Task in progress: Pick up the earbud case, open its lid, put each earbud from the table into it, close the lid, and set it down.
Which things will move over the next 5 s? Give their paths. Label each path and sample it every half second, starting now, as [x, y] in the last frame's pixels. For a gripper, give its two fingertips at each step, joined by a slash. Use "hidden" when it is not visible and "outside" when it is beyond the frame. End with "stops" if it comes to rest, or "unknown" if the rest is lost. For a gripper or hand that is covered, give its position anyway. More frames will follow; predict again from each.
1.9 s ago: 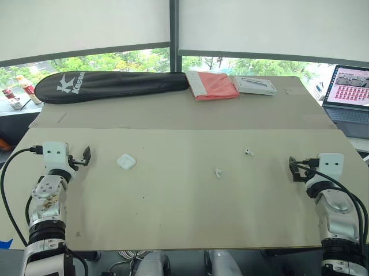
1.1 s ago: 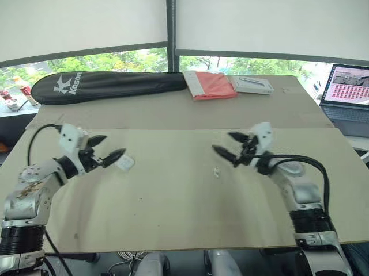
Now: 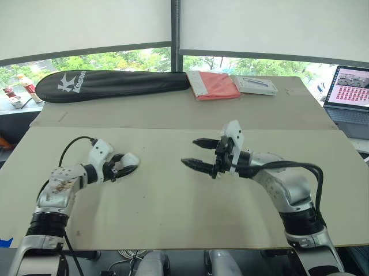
white earbud case: [130, 160] [160, 123] [170, 128] [172, 129] [174, 129] [191, 133] [190, 136] [185, 139] [183, 137] stops
left gripper: [125, 154]/[138, 166] [161, 111]/[167, 134] [172, 116]/[172, 141] [174, 117]/[175, 141] [174, 114]/[178, 142] [171, 115]/[174, 132] [175, 123]/[176, 135] [180, 133]/[180, 142] [181, 135]/[181, 142] stops
right gripper: [180, 160]/[193, 141] [174, 138]/[184, 131] [159, 140]/[172, 131] [162, 136]/[173, 130] [165, 135]/[175, 130] [183, 137]/[192, 130] [184, 141]/[190, 132] [180, 144]/[184, 134] [183, 142]/[191, 128] [188, 140]/[201, 119] [192, 126]/[209, 110]

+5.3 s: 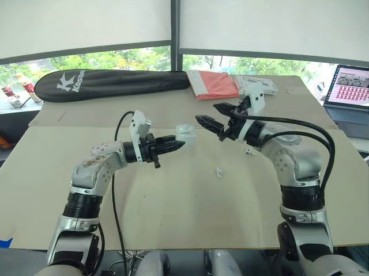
white earbud case: [186, 135] [166, 112] [156, 105] [153, 109] [150, 113] [148, 115] [148, 116] [147, 116] [148, 116] stops
white earbud: [218, 172] [218, 172] [218, 172] [251, 183] [284, 193] [304, 199] [304, 200] [304, 200] [303, 200] [301, 199] [299, 199]
left gripper: [181, 137]/[185, 143] [161, 116]/[168, 120] [152, 109]/[160, 113] [149, 113]/[158, 117] [146, 117]/[155, 121] [144, 120]/[153, 123] [144, 120]/[152, 123] [143, 120]/[152, 124] [143, 120]/[152, 124] stops
right gripper: [195, 116]/[213, 105] [207, 144]/[223, 138] [211, 172]/[219, 170] [246, 184]/[251, 180] [280, 195]/[283, 190] [301, 202]/[302, 196] [302, 203]/[302, 194] [302, 204]/[301, 193] [301, 204]/[300, 192] [299, 203]/[298, 191] [297, 203]/[296, 190]

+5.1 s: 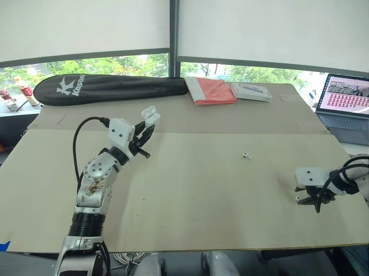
white earbud case: [150, 117] [150, 118] [150, 119] [149, 120] [153, 118] [173, 117] [180, 113] [183, 108] stops
white earbud: [299, 199] [300, 200] [302, 201] [301, 200] [269, 182] [207, 118] [188, 104] [183, 106] hidden [184, 112] [184, 112]
left gripper: [146, 121]/[155, 124] [146, 122]/[154, 126] [145, 123]/[154, 127] [145, 124]/[153, 128] [149, 123]/[157, 127] [169, 122]/[176, 126] [176, 117]/[184, 121] [179, 112]/[188, 116] stops
right gripper: [297, 202]/[295, 190] [299, 204]/[295, 191] [300, 205]/[294, 192] [300, 204]/[295, 195] [268, 185]/[267, 179] [206, 115]/[206, 110] [187, 100]/[187, 96] [182, 103]/[181, 99] [179, 107]/[179, 103] [183, 107]/[182, 103] [198, 118]/[200, 113]

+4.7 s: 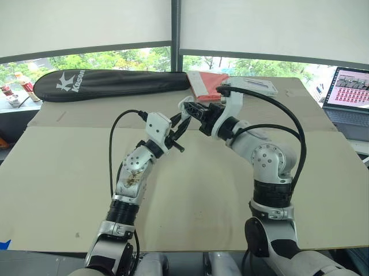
white earbud case: [187, 108] [185, 109] [184, 111] [183, 112] [184, 113] [184, 115] [183, 116] [180, 117] [179, 117] stops
white earbud: [184, 112] [183, 113] [182, 115] [182, 116] [182, 117] [182, 119] [181, 120] [178, 121] [177, 121] stops
white earbud: hidden hidden hidden [249, 154] [255, 157] [261, 160] [295, 188] [318, 206] [322, 208] [318, 206] [314, 204]
left gripper: [182, 113]/[191, 117] [181, 114]/[189, 118] [180, 115]/[188, 119] [179, 117]/[187, 121] [179, 118]/[187, 122] [179, 119]/[187, 124] [178, 121]/[186, 125] [175, 122]/[184, 126] [174, 122]/[182, 126] stops
right gripper: [184, 107]/[184, 102] [207, 125]/[210, 120] [230, 143]/[237, 137] [246, 155]/[254, 149] [252, 159]/[259, 153] [259, 162]/[264, 157] [293, 191]/[295, 185] [314, 210]/[314, 200] [318, 214]/[314, 200] [318, 212]/[313, 197] [315, 210]/[307, 195]

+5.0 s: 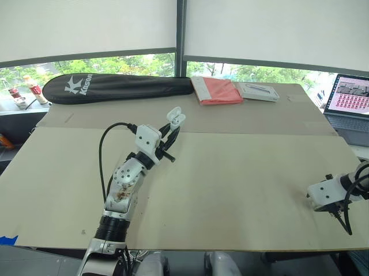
white earbud case: [176, 118] [175, 118] [182, 118] [190, 115] [194, 115] [195, 116] [197, 116] [203, 128] [206, 139] [207, 145] [205, 143]
white earbud: [175, 122] [174, 122] [180, 122] [189, 118] [191, 118] [194, 119] [195, 119] [201, 129] [204, 139] hidden hidden
white earbud: [314, 204] [313, 202] [233, 141] [195, 105] [196, 112] [199, 116] [201, 116] [207, 128] [210, 138] hidden hidden
left gripper: [171, 123]/[180, 127] [171, 123]/[179, 126] [177, 122]/[185, 127] [184, 120]/[192, 125] [188, 119]/[196, 124] [190, 120]/[198, 125] [191, 121]/[199, 125] [196, 131]/[204, 137] [199, 140]/[206, 148] stops
right gripper: [315, 210]/[307, 195] [314, 206]/[310, 200] [231, 143]/[234, 137] [193, 100]/[197, 97] [196, 108]/[201, 104] [197, 111]/[203, 107] [203, 119]/[212, 112] [217, 118]/[222, 115] [204, 128]/[211, 125] [210, 130]/[216, 127] [214, 115]/[220, 112]

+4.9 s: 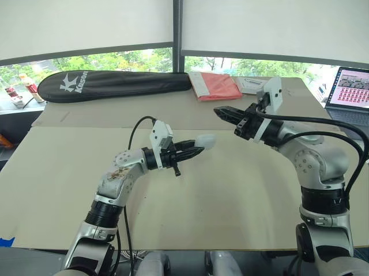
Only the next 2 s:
white earbud case: [205, 142] [204, 147] [200, 156] [198, 164] [197, 164]
left gripper: [198, 141]/[205, 148] [197, 145]/[204, 151] [198, 154]/[204, 158] [173, 152]/[182, 159] [133, 140]/[148, 154]
right gripper: [213, 109]/[220, 107] [215, 138]/[222, 132] [220, 160]/[229, 147] [229, 170]/[241, 152] [236, 168]/[248, 150]

